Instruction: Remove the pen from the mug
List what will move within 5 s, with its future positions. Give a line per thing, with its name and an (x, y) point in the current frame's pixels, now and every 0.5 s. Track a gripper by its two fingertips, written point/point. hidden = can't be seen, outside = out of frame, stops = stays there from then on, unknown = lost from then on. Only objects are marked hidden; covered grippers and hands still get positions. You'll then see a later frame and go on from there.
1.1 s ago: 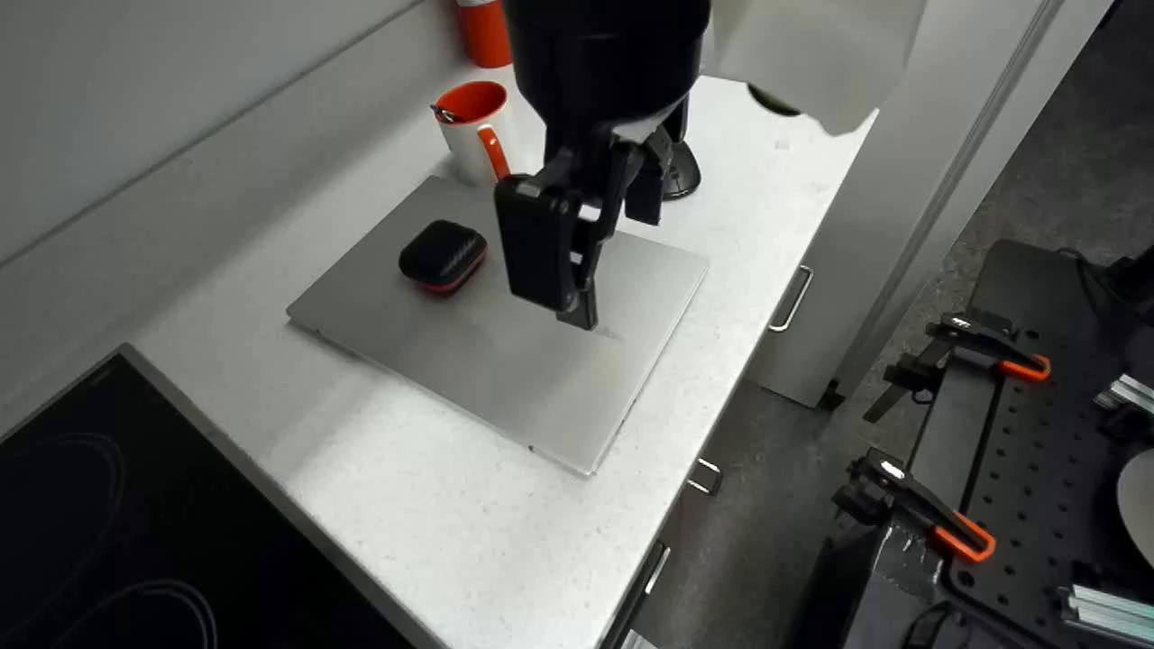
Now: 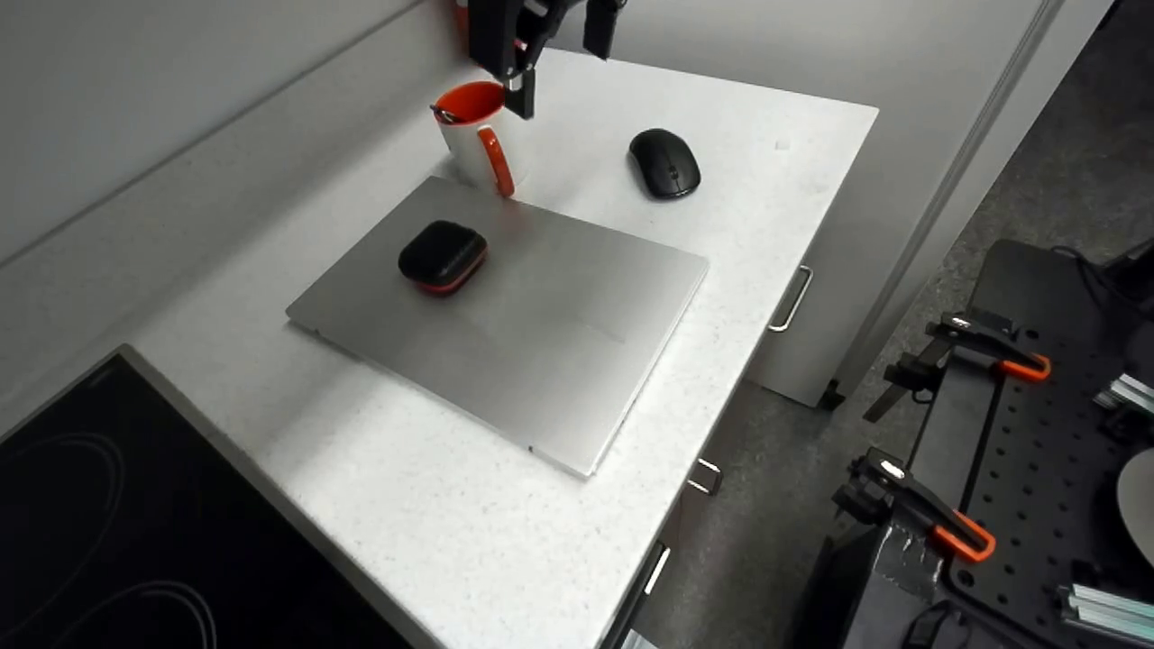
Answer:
black pen: (467, 135) (467, 135) (467, 135) (467, 135) (467, 135) (467, 135) (467, 135) (468, 132) (468, 121) (458, 94) (458, 36)
gripper: (593, 54)/(521, 108) (590, 62)/(520, 117) (506, 70)/(436, 114) (500, 78)/(432, 120) (490, 79)/(424, 119) (475, 78)/(411, 117) (463, 90)/(415, 121) (439, 104)/(424, 113) (426, 75)/(422, 78) (436, 63)/(432, 65) outside

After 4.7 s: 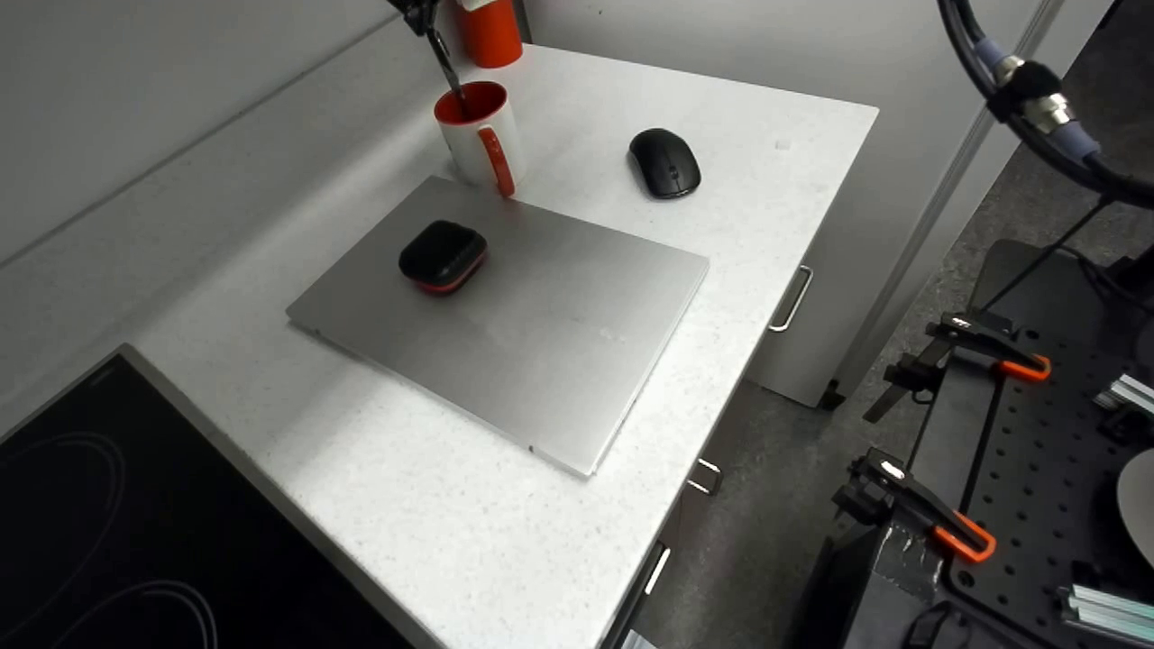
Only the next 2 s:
black pen: (451, 79) (472, 7) (587, 62) (640, 178) (617, 198)
gripper: (419, 24)/(415, 26) outside outside/(543, 3) (599, 131)/(595, 133) (604, 117)/(586, 127)

